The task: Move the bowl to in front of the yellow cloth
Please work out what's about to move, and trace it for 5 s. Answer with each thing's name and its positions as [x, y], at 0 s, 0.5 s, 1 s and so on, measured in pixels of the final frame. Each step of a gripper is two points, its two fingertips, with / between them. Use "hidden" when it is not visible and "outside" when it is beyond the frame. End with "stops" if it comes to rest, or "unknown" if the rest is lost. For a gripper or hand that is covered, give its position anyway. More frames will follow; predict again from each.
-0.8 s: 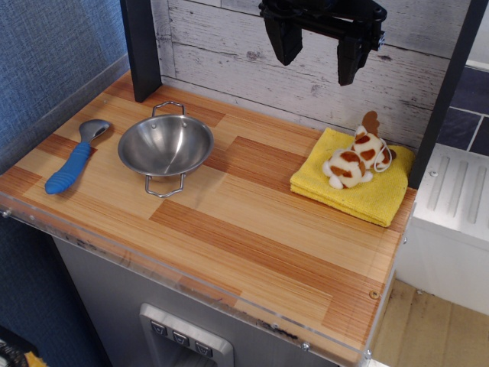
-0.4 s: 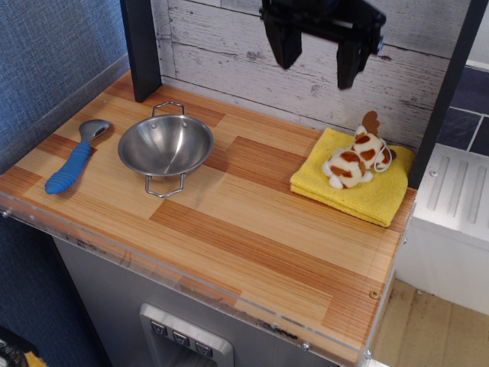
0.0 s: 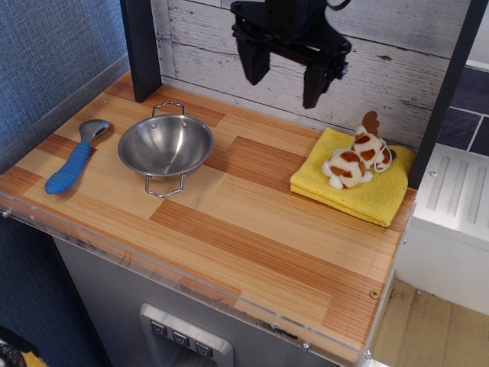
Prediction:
steel bowl with two handles: [166, 147] [166, 147] [166, 147] [166, 147] [165, 148] [164, 150] [158, 150] [182, 113] [216, 106] [242, 148] [263, 194]
black robot gripper: [254, 84]/[309, 108] [210, 109]/[260, 139] [198, 132]/[246, 159] [186, 154]/[231, 179] [186, 162]/[220, 182] [190, 167]/[209, 179] [188, 164]/[199, 171] [216, 127]/[227, 135] [253, 124]/[265, 134] [277, 175]/[289, 188] [292, 228]/[303, 243]

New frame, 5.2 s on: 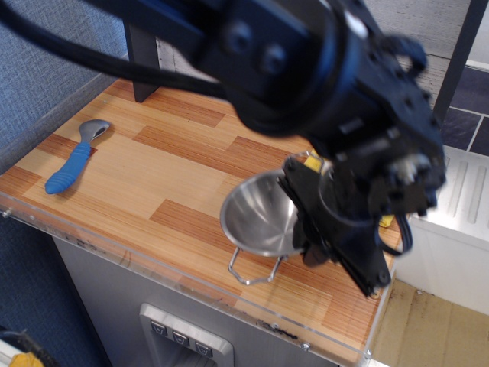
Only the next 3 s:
steel bowl with two handles: [272, 213] [268, 227] [271, 234] [275, 235] stops
black robot gripper: [299, 248]/[309, 265] [289, 262]/[299, 279] [286, 264]/[302, 288] [286, 254]/[317, 294] [278, 236]/[323, 289] [268, 210]/[320, 260] [264, 203]/[319, 245]

